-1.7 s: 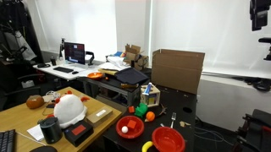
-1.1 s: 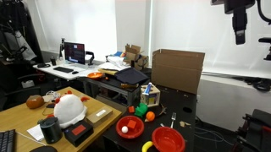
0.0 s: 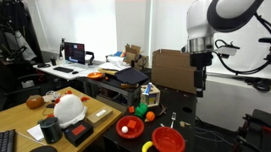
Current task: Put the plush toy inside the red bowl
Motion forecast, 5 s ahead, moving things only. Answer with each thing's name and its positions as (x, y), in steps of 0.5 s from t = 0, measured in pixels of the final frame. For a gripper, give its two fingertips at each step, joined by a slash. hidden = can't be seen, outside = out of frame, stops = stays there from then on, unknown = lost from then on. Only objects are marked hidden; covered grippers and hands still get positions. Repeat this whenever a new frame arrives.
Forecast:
gripper: (202, 90)/(199, 96) (185, 105)/(180, 113) (167, 117)/(161, 125) (155, 123)/(147, 130) (147, 130)/(137, 139) (141, 131)/(131, 140) (155, 133)/(147, 144) (161, 134)/(156, 147) (163, 140)/outside (157, 144)/outside (152, 147)/outside

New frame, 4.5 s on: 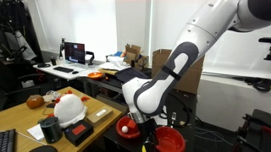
white ball: (125, 130) (125, 130) (125, 130) (125, 130) (125, 130) (125, 130) (125, 130) (125, 130) (130, 131) (134, 132) (133, 132)
gripper: (156, 145)/outside (151, 147)/outside (146, 146)/outside (148, 142)/outside (147, 142)/outside (146, 142)/outside (144, 142)/outside (143, 141)/outside (147, 140)/(154, 150) (148, 140)/(156, 149) (148, 140)/(156, 149)

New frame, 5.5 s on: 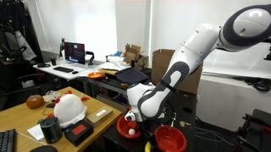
yellow plush banana: (149, 149) (149, 149) (149, 149) (149, 149) (149, 150) (150, 150) (152, 150) (142, 147) (137, 134) (142, 121) (151, 113)
gripper: (145, 140)/(154, 149) (145, 139)/(153, 148) (146, 139)/(155, 149) (147, 142)/outside (148, 143)/outside (150, 149)/outside (150, 150)/outside (140, 149)/outside (135, 132)/(136, 136) (141, 118)/(141, 122) (151, 111)/(151, 114)

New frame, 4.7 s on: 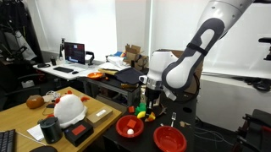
yellow plush banana: (146, 115) (156, 112) (164, 115) (173, 120) (180, 129) (179, 131) (176, 133) (172, 136) (167, 139) stops
gripper: (146, 113)/(146, 117) (156, 110)/(155, 114) (165, 113)/(164, 116) (174, 118)/(173, 121) (181, 127)/(181, 130) (180, 129)/(180, 133) (179, 129)/(178, 133) (177, 127)/(176, 135) (173, 120)/(170, 129) (165, 103)/(162, 111) (167, 91)/(164, 98)

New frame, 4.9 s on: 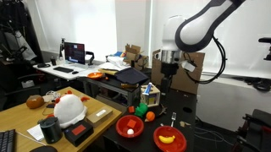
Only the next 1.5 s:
gripper: (166, 92)/(163, 99) (180, 84)/(175, 91) (192, 73)/(188, 79) (191, 68)/(187, 74)

